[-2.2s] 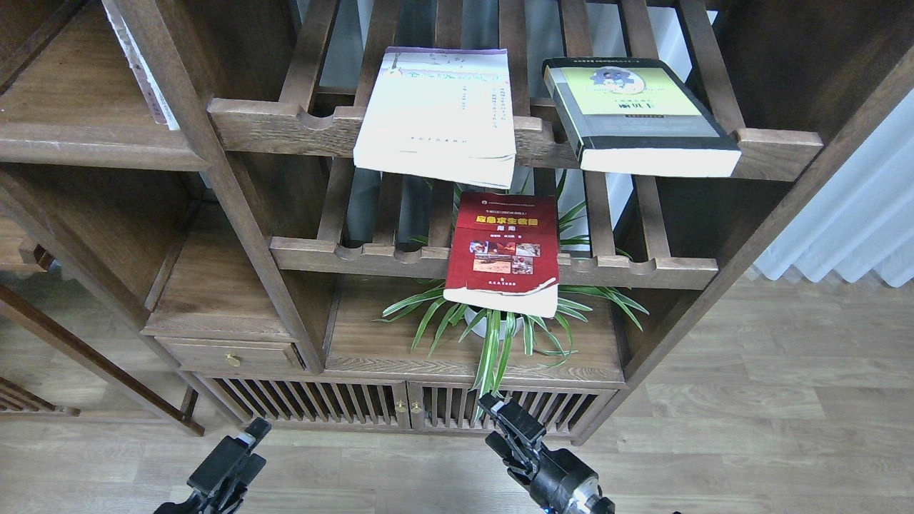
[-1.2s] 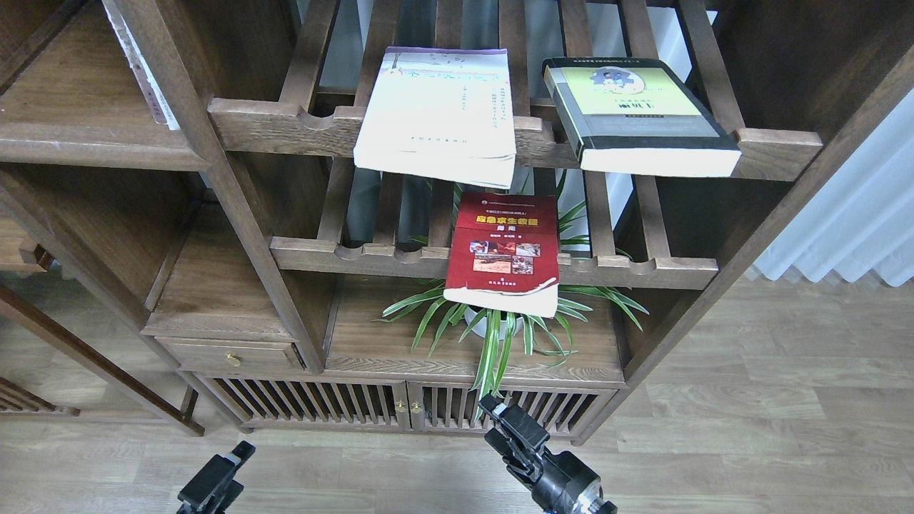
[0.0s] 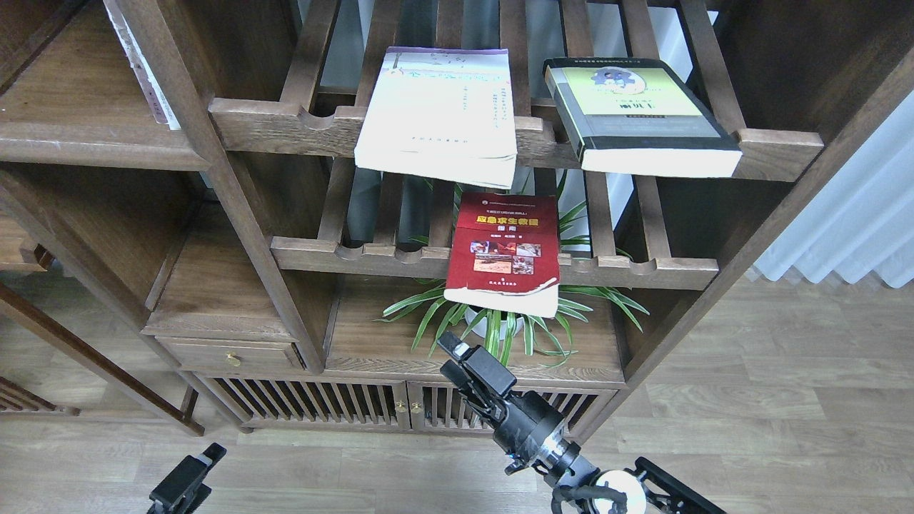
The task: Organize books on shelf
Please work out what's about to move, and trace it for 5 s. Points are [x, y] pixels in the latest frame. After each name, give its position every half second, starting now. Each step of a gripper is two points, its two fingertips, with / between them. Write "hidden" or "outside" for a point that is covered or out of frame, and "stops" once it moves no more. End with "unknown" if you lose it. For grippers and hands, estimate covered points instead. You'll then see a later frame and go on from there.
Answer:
red book: [503, 253] [503, 253] [506, 249] [511, 243] [510, 243] [502, 248] [456, 296] [396, 374] [373, 414] [369, 426] [365, 437]
robot's left gripper: [200, 447]/[250, 484] [194, 448]/[245, 484] [180, 444]/[232, 479] [139, 430]/[193, 465] [96, 409]/[157, 440] [113, 402]/[171, 435] [144, 393]/[202, 424] [204, 368]/[261, 398] [270, 373]/[324, 402] [312, 376]/[350, 399] [343, 403]/[356, 412]
robot's right gripper: [464, 330]/[419, 374] [484, 275]/[434, 312] [506, 262]/[455, 293] [524, 250]/[486, 267] [503, 277]/[499, 279] [496, 282]/[493, 283] [443, 350]/[440, 351] [401, 419]/[399, 422] [382, 457]/[380, 460] [376, 479]/[374, 483] [374, 486]/[372, 489]

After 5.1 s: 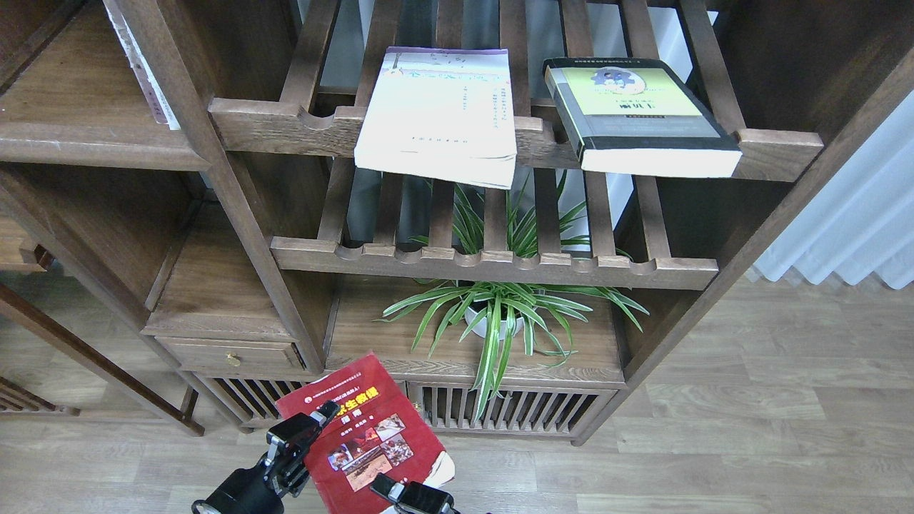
red book: [364, 440] [356, 443] [231, 430] [90, 393] [11, 303] hidden hidden [13, 9] [28, 5] [51, 7] [83, 31]
robot's left gripper: [346, 406]/[352, 410] [338, 413]/[341, 416] [277, 413]/[280, 415] [76, 371]/[81, 374] outside outside outside outside outside outside outside
robot's right gripper: [374, 486]/[372, 490] [378, 480]/[364, 502] [399, 454]/outside [402, 461]/outside [407, 469]/outside [407, 475]/outside stops

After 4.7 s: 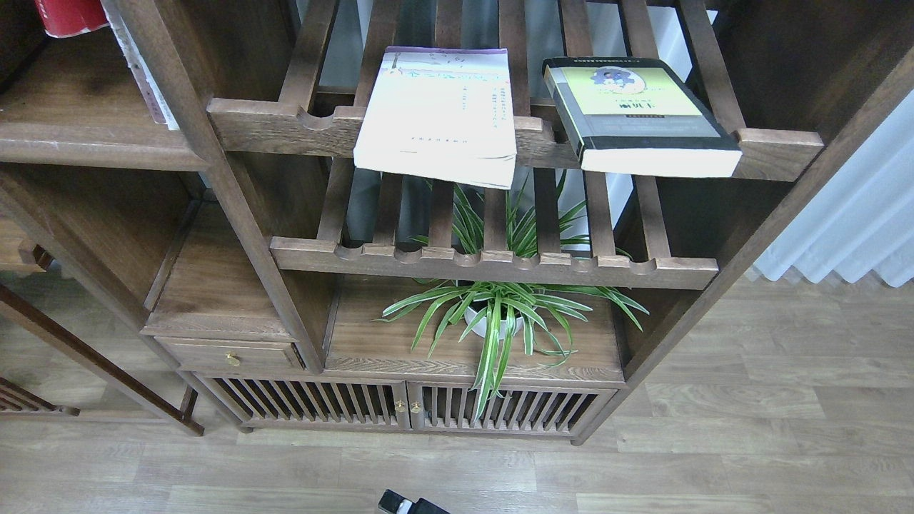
red book: [69, 9] [96, 50] [106, 54] stops
robot's left gripper: outside outside outside outside outside/[19, 202] outside/[66, 311] [15, 301]/[90, 334] [23, 302]/[96, 335] [22, 301]/[96, 334] [18, 305]/[93, 338] [12, 304]/[90, 337]
robot's right gripper: [409, 479]/outside [408, 479]/outside [415, 468]/outside [416, 465]/outside [454, 377]/[403, 422] [528, 296]/[469, 327] [649, 230]/[580, 258] [664, 188]/[592, 221] [665, 156]/[590, 192] [676, 150]/[599, 188] [704, 130]/[623, 169]

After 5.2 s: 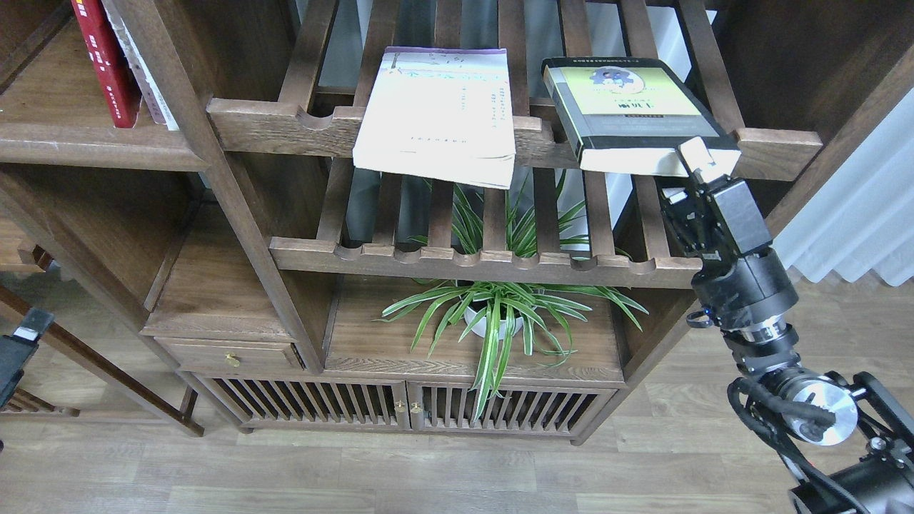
green and black book: [638, 116] [638, 116] [638, 115] [638, 114] [638, 113] [638, 113] [638, 113] [638, 113] [634, 116] [634, 107] [618, 103]
robot's left gripper: [11, 304]/[89, 338] [3, 305]/[82, 338] [3, 305]/[82, 338] [2, 304]/[81, 337] [0, 303]/[80, 336] outside/[80, 336] outside/[77, 335] outside/[72, 334] stops
robot's right gripper: [706, 129]/[626, 169] [709, 121]/[628, 162] [709, 114]/[630, 155] [710, 110]/[630, 150] [706, 132]/[627, 172] [719, 133]/[641, 172] [717, 118]/[637, 159] [706, 111]/[639, 146] [691, 122]/[633, 156] [677, 122]/[648, 138] [661, 145]/[658, 146]

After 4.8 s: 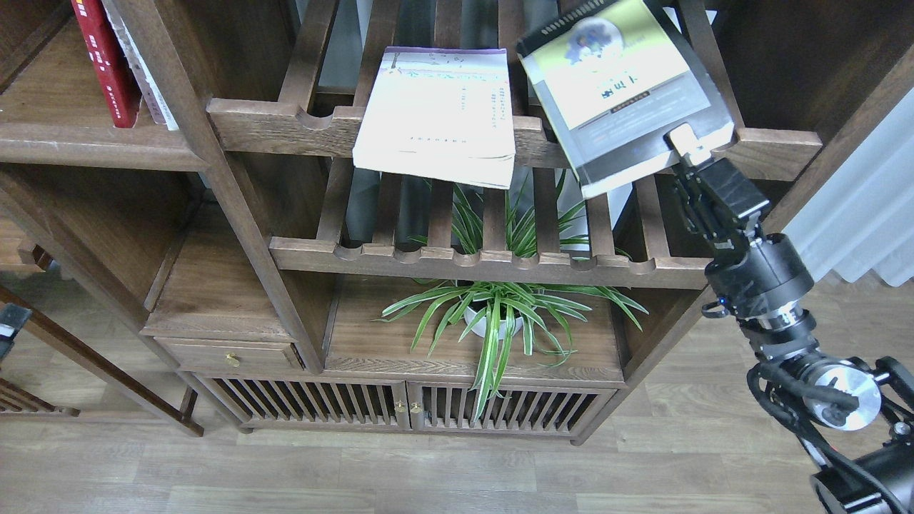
green and black book: [624, 90] [618, 129] [634, 198] [607, 260] [553, 334] [487, 387] [441, 417] [418, 428] [396, 439] [325, 434] [120, 355]
robot's left gripper: outside/[67, 334] outside/[74, 342] [58, 337]/[131, 368] [150, 371]/[211, 404] [193, 381]/[251, 414] [282, 385]/[336, 417] [336, 395]/[387, 430] [383, 390]/[403, 402] [374, 416]/[375, 417] [332, 416]/[334, 417] [103, 340]/[106, 342]
robot's right gripper: [668, 126]/[665, 128] [658, 200]/[655, 201] [662, 285]/[659, 286] [639, 336]/[636, 337] [594, 377]/[592, 379] [521, 420]/[519, 422] [449, 457]/[447, 460] [436, 478]/[434, 481] [439, 477]/[437, 481] [470, 447]/outside [467, 451]/outside

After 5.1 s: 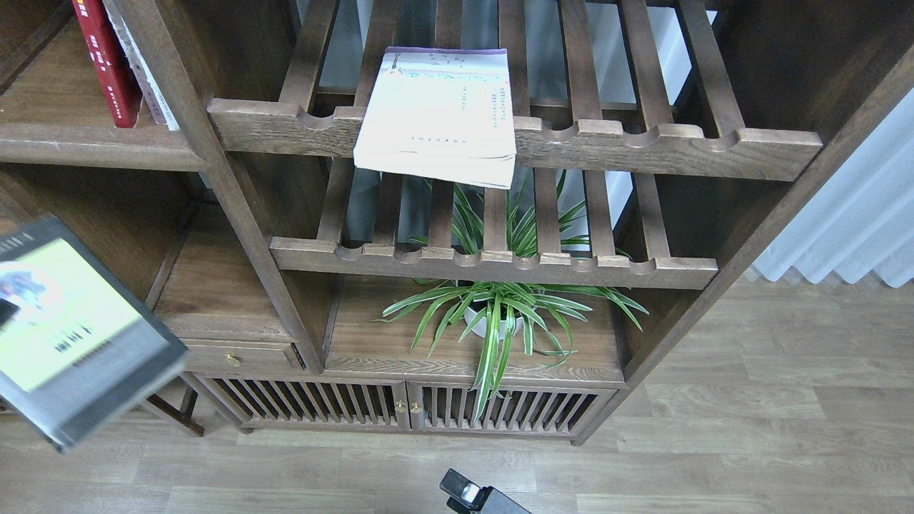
green and black book: [60, 331] [20, 256] [7, 177] hidden hidden hidden [38, 10] [43, 33] [46, 60] stops
robot's left gripper: [35, 306]/[37, 308] outside outside outside outside outside outside outside outside outside outside
robot's right gripper: [468, 452]/outside [464, 460]/outside [460, 468]/outside [458, 470]/outside [459, 476]/outside [458, 479]/outside [456, 479]/outside [456, 473]/outside [456, 473]/outside [452, 474]/outside [449, 464]/outside

